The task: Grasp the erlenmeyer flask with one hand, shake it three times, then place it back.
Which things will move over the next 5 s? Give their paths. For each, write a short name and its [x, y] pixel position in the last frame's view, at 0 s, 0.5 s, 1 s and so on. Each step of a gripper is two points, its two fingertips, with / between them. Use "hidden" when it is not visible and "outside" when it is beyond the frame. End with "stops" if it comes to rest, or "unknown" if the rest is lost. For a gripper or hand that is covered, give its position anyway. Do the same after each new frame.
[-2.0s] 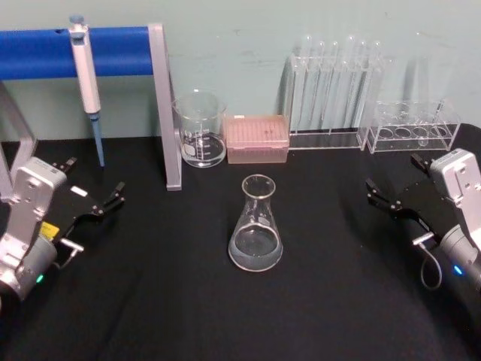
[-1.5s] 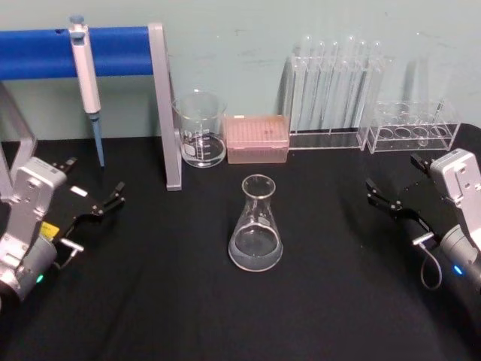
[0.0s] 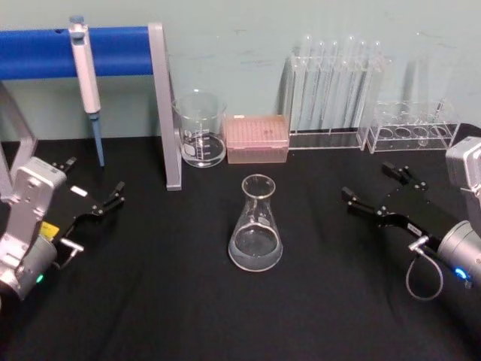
robot's right gripper: [349, 193]/[388, 169] [316, 205]/[350, 178] [293, 216]/[325, 186] [271, 220]/[301, 188] [252, 219]/[281, 186] [240, 214]/[269, 181] [236, 210]/[264, 177] [238, 212]/[266, 179] [239, 209]/[264, 180] [245, 202]/[258, 187] [245, 202]/[258, 187]

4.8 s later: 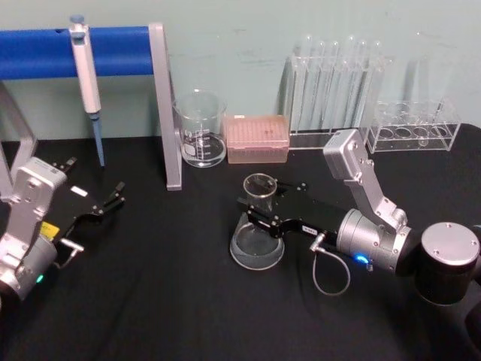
glass erlenmeyer flask: [258, 225] [258, 214] [260, 196] [262, 183] [262, 176] [262, 176] [262, 177] [262, 178] [260, 179] [258, 180] [251, 189]
robot's right gripper: [245, 202]/[258, 187] [246, 190]/[259, 175] [248, 169]/[262, 154] [251, 154]/[266, 139] [251, 150]/[266, 134] [251, 151]/[266, 136] [251, 151]/[266, 136] [251, 151]/[265, 136] [249, 152]/[264, 137] [248, 152]/[262, 137] [240, 158]/[254, 142]

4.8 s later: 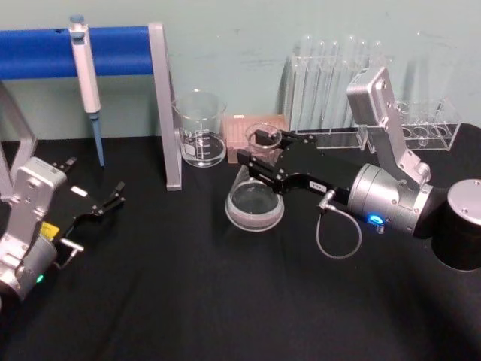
glass erlenmeyer flask: [257, 180] [241, 202] [225, 223] [216, 238] [226, 215] [260, 180] [286, 165] [299, 160] [288, 165] [266, 186] [240, 210]
robot's right gripper: [245, 154]/[259, 139] [231, 169]/[244, 151] [210, 197]/[221, 177] [200, 216]/[209, 193] [211, 191]/[223, 171] [248, 154]/[263, 138] [276, 138]/[292, 125] [295, 130]/[311, 119] [283, 135]/[300, 123] [246, 161]/[260, 146] [217, 190]/[229, 171]

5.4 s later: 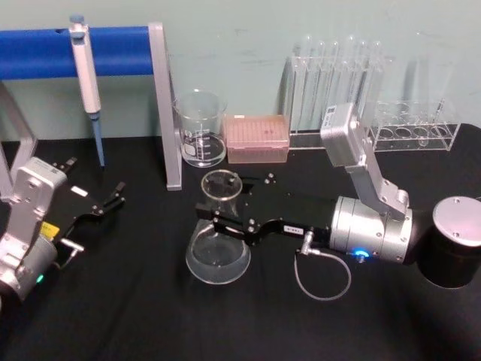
glass erlenmeyer flask: [219, 230] [213, 244] [229, 212] [266, 171] [297, 155] [303, 151] [285, 160] [260, 177] [248, 193] [243, 203] [244, 211]
robot's right gripper: [204, 207]/[214, 185] [197, 222]/[205, 199] [215, 186]/[227, 167] [254, 146]/[270, 132] [292, 124]/[310, 114] [300, 122]/[319, 112] [278, 129]/[296, 118] [248, 151]/[263, 135] [234, 168]/[247, 151] [231, 179]/[243, 162] [232, 189]/[245, 173]

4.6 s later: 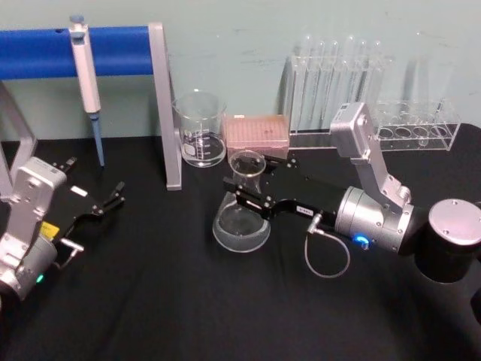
glass erlenmeyer flask: [243, 205] [244, 212] [246, 220] [246, 225] [245, 229] stops
robot's right gripper: [231, 181]/[243, 164] [233, 191]/[245, 174] [235, 197]/[247, 181] [233, 202]/[245, 186] [233, 206]/[245, 191] [233, 207]/[245, 191] [228, 212]/[249, 185] [226, 217]/[253, 182] [248, 226]/[273, 189] [284, 211]/[314, 176] [313, 163]/[353, 146]

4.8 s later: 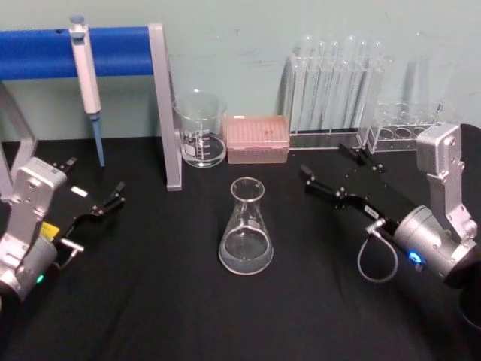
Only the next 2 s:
robot's right gripper: [306, 171]/[344, 148] [310, 178]/[350, 163] [309, 198]/[348, 184] stops

